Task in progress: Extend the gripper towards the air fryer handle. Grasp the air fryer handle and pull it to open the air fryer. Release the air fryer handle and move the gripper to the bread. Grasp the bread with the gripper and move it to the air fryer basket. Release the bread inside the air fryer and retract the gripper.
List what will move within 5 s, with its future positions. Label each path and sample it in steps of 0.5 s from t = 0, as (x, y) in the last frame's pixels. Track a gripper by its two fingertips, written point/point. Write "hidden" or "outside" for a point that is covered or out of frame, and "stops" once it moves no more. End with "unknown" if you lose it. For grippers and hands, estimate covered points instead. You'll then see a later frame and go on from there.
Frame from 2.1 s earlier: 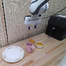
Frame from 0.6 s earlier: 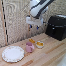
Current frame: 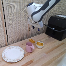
gripper: (39, 30)/(34, 28) (40, 29)/(36, 27) (42, 25)/(38, 23) (45, 24)/(40, 22) (46, 26)/(42, 24) (48, 28)/(45, 27) (52, 31)/(48, 29) (55, 32)/(51, 30) (56, 32)/(52, 31) (55, 33)/(52, 32) (54, 33)/(53, 32)

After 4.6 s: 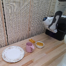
black air fryer basket: (55, 32) (55, 32) (54, 32) (53, 33) (53, 33) (52, 33) (52, 34) (51, 34) (51, 35) stops
gripper: (54, 33)/(53, 32) (54, 33)/(52, 32) (52, 33)/(50, 33) (50, 34)/(48, 33) (50, 34)/(48, 33) (49, 34)/(47, 33) (48, 35)/(46, 34) (48, 36)/(46, 35) (48, 36)/(45, 34) (48, 32)/(43, 30) (45, 30)/(40, 28)

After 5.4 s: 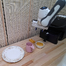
golden bread piece: (32, 41) (32, 41) (32, 41) (32, 41) (32, 41) (32, 41) (32, 41) (32, 41) (32, 41) (31, 40) (30, 36)
gripper: (42, 31)/(37, 30) (40, 31)/(34, 30) (39, 29)/(33, 29) (39, 27)/(33, 28) (37, 29)/(32, 30) (36, 33)/(31, 34) (35, 36)/(30, 37) (35, 39)/(30, 41) (35, 41)/(30, 42) (34, 41)/(30, 42) (32, 37)/(29, 38)

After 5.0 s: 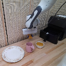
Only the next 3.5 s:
golden bread piece: (30, 36) (30, 29) (34, 24) (38, 22) (43, 21) (48, 23) (49, 27) (50, 30)
gripper: (32, 37)/(29, 38) (32, 29)/(28, 30) (36, 25)/(32, 25) (40, 23)/(36, 22) (45, 22)/(41, 22) (50, 24)/(47, 23) (52, 27)/(49, 27) (52, 31)/(49, 31)

